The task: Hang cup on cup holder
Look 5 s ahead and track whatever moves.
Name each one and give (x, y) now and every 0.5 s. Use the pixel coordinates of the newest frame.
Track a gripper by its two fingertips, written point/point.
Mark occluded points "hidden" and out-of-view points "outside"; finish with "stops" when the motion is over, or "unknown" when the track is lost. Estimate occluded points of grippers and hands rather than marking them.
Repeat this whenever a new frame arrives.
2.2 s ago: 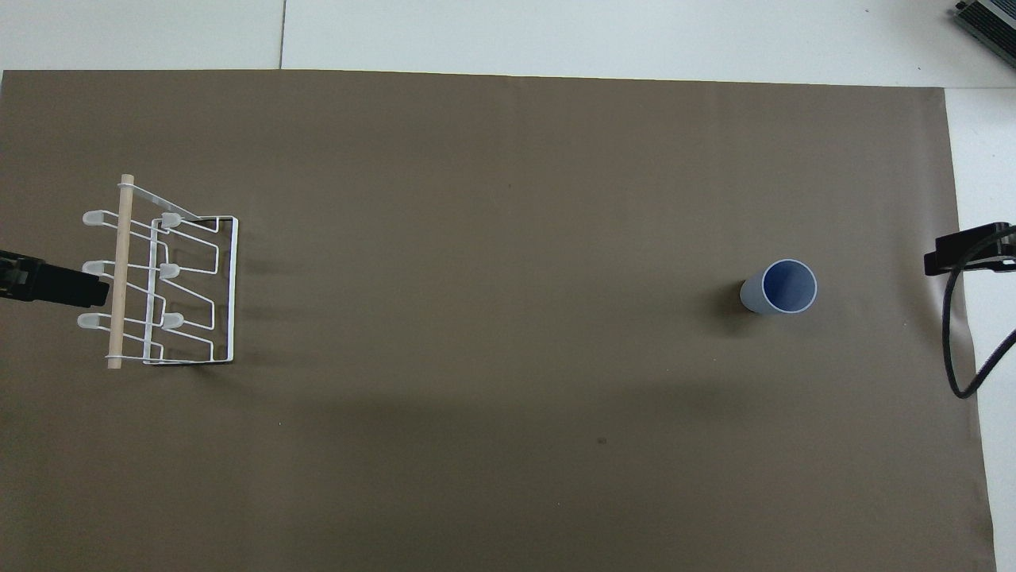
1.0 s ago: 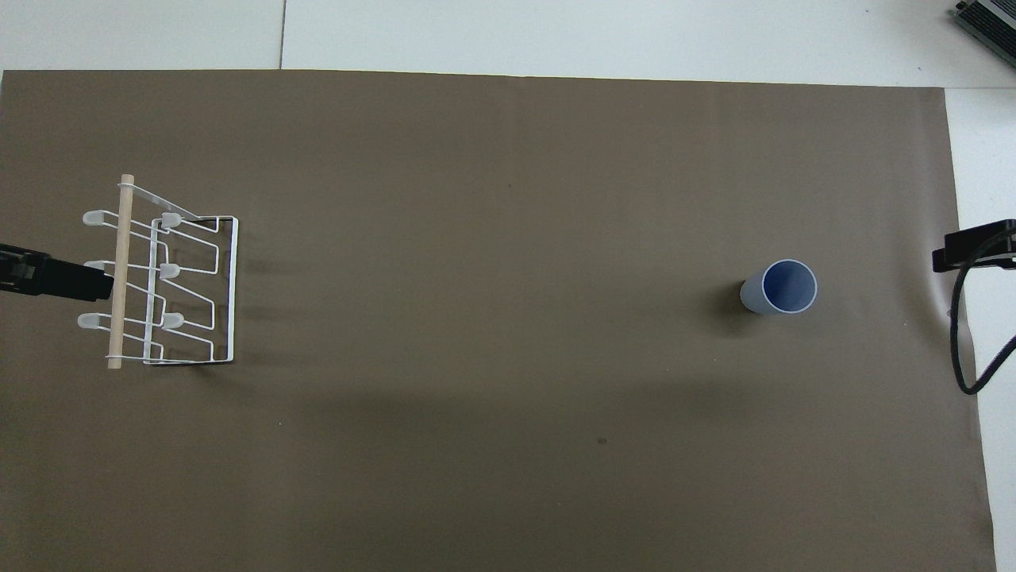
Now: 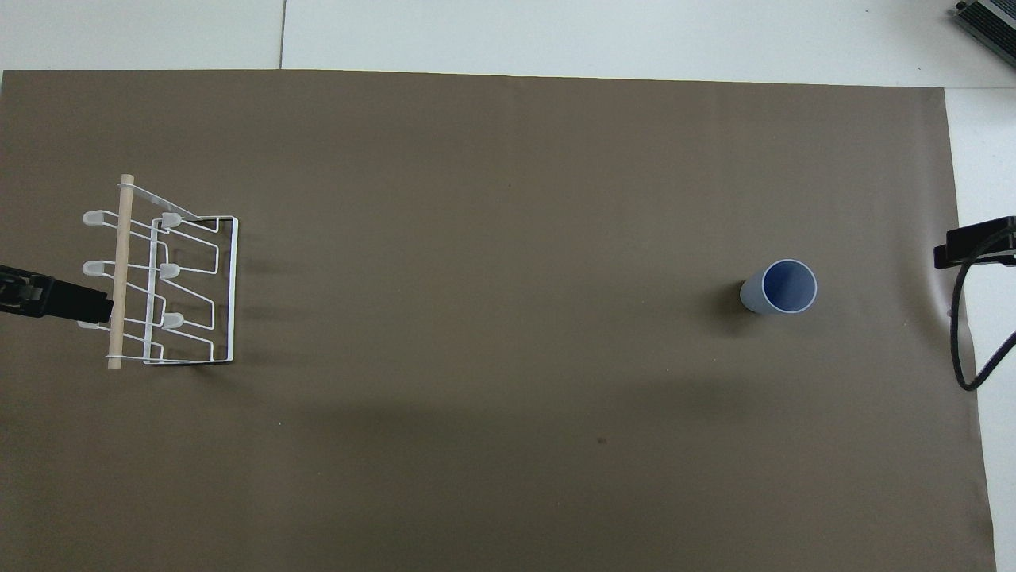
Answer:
robot's left gripper: (92, 307)/outside (99, 316)/(8, 301) (101, 314)/(11, 301) (105, 311)/(15, 300) (112, 311)/(22, 298) (118, 317)/(30, 304) (121, 312)/(34, 300) (123, 288)/(37, 278) (125, 285)/(40, 276) stops
robot's right gripper: outside/(944, 257) outside/(941, 258) (964, 256)/(882, 256) (911, 260)/(838, 261) (861, 266)/(796, 267) (846, 269)/(784, 269) (837, 287)/(778, 287) (845, 292)/(786, 292) (842, 296)/(784, 296) (840, 297)/(782, 297) (831, 297)/(781, 297)

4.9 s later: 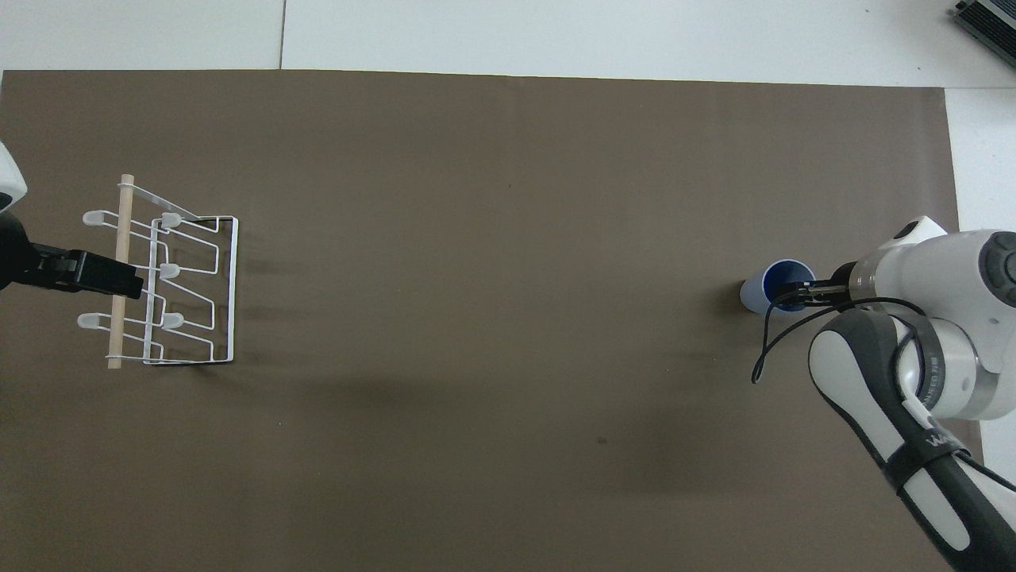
blue plastic cup: (779, 288) (779, 288) (779, 295) (779, 291) (776, 279) (736, 276) (659, 283) (621, 258) (587, 255) (564, 260) (489, 274)
robot's left gripper: (130, 286)/(46, 277) (141, 289)/(59, 282) (180, 293)/(107, 303) (194, 290)/(125, 309) (212, 285)/(154, 318) (241, 257)/(202, 324) (278, 254)/(253, 341) (365, 262)/(353, 355) (383, 226)/(391, 320) (442, 231)/(458, 327) (454, 228)/(477, 320)
robot's right gripper: (834, 296)/(781, 297) (812, 297)/(794, 298) (804, 296)/(800, 296) (803, 290)/(799, 290) (808, 272)/(804, 272) (770, 278)/(767, 278) (700, 287)/(697, 287) (652, 264)/(649, 264) (622, 258)/(619, 258) (570, 264)/(567, 264) (527, 279)/(523, 278)

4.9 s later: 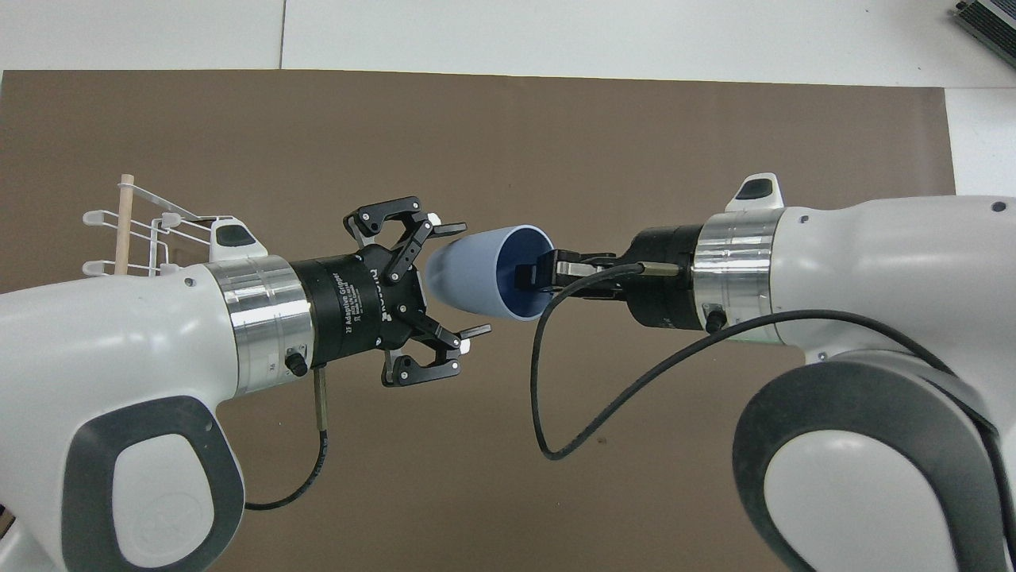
blue plastic cup: (492, 273) (471, 276) (468, 276) (465, 277) (451, 278) (425, 277) (334, 272) (214, 240) (150, 199) (132, 183) (137, 188)
robot's left gripper: (458, 230)/(480, 322) (441, 222)/(464, 313) (447, 236)/(459, 306) (442, 239)/(452, 309) (433, 237)/(442, 307) (397, 233)/(400, 299) (299, 228)/(286, 285) (197, 191)/(166, 240) (125, 129)/(74, 168) (115, 118)/(57, 148) (121, 128)/(66, 155)
robot's right gripper: (531, 279)/(528, 279) (512, 283)/(508, 282) (510, 283)/(507, 282) (510, 284)/(503, 283) (541, 283)/(496, 271) (554, 285)/(494, 268) (587, 260)/(524, 269) (632, 228)/(567, 259) (698, 205)/(632, 254) (807, 227)/(738, 269) (925, 225)/(843, 258)

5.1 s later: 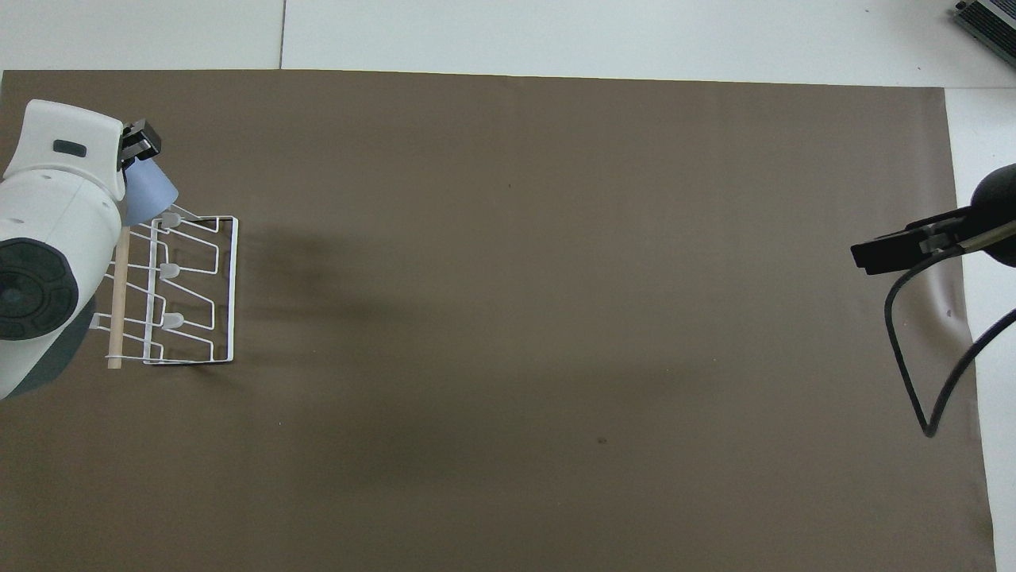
blue plastic cup: (140, 191) (149, 189) (161, 205) (167, 210) (183, 216) (199, 229) stops
robot's left gripper: (126, 129)/(71, 155) (137, 130)/(84, 156) (150, 149)/(98, 173) (155, 157)/(105, 181) (154, 156)/(103, 182) (154, 146)/(89, 180) (157, 127)/(104, 173) (186, 104)/(146, 164) (218, 115)/(184, 179) (176, 170)/(108, 212) (154, 247)/(68, 248)
robot's right gripper: (944, 225)/(860, 255) (977, 231)/(890, 248) (975, 259)/(890, 269) (988, 271)/(903, 278) stops

